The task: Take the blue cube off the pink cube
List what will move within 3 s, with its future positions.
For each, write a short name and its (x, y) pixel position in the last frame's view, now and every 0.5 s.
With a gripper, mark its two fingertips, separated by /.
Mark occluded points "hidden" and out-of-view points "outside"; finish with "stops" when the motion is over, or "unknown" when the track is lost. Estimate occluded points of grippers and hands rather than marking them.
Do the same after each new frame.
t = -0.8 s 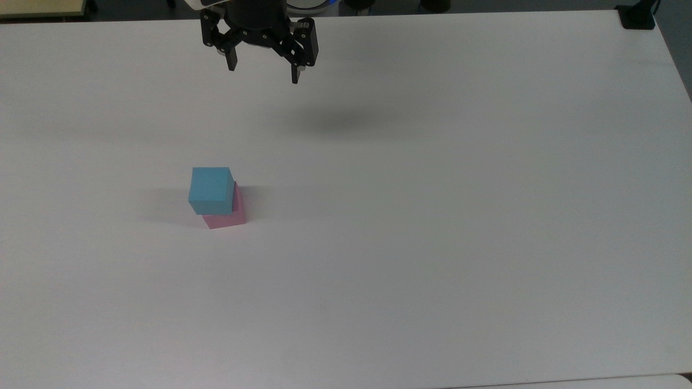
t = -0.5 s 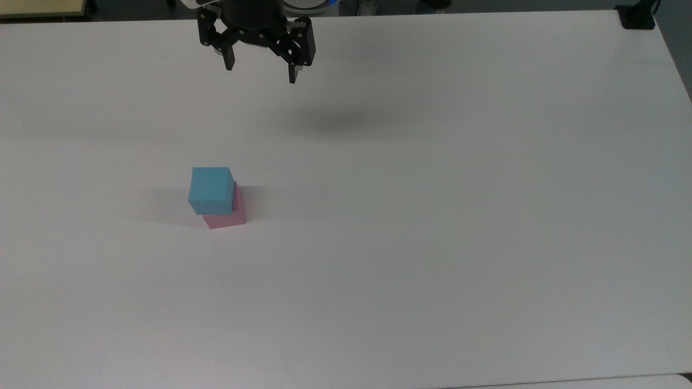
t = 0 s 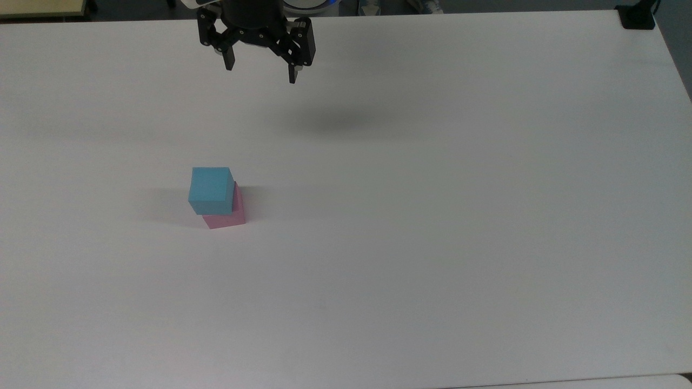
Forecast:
blue cube: (212, 191) (212, 191) (212, 191) (212, 191) (212, 191) (215, 193) (298, 194)
gripper: (233, 67)/(290, 78) (227, 77)/(284, 85) (198, 135)/(253, 142) (186, 170)/(238, 176) (177, 189)/(229, 195) (200, 197)/(232, 200) (279, 198)/(311, 200)

